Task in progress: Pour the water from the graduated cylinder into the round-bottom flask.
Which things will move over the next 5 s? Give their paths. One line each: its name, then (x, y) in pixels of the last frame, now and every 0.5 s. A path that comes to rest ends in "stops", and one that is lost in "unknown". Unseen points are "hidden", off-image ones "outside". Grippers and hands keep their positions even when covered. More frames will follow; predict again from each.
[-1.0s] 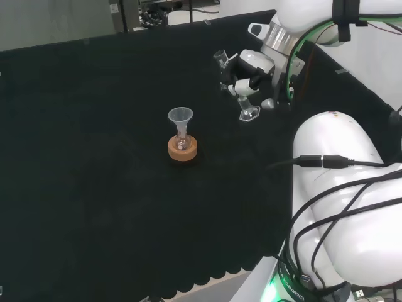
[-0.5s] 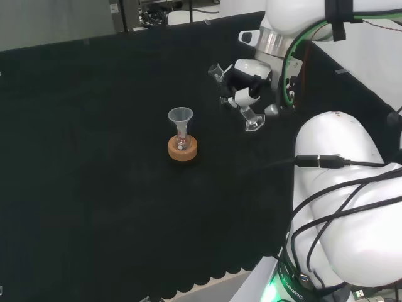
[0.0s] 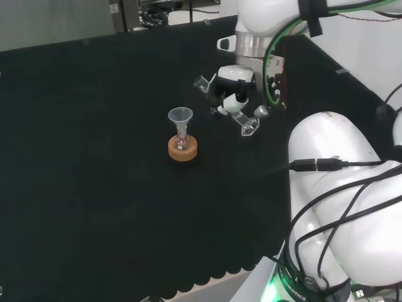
clear graduated cylinder: (225, 104) (216, 109) (218, 108) (219, 108) (220, 109) (220, 108) (222, 108) (224, 107) (224, 105) stops
robot's hand: (214, 113) (204, 119) (210, 119) (212, 119) (213, 120) (215, 121) (216, 121) (219, 119) (220, 117) stops

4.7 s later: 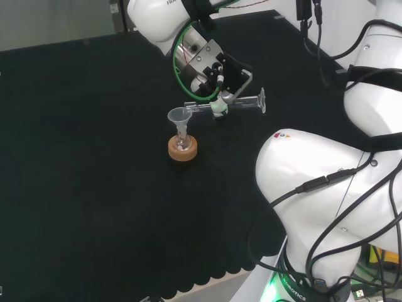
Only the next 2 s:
clear graduated cylinder: (224, 104) (223, 103) (223, 101) (226, 98) (229, 96)
robot's hand: (222, 116) (219, 115) (221, 113) (222, 110) (223, 103)

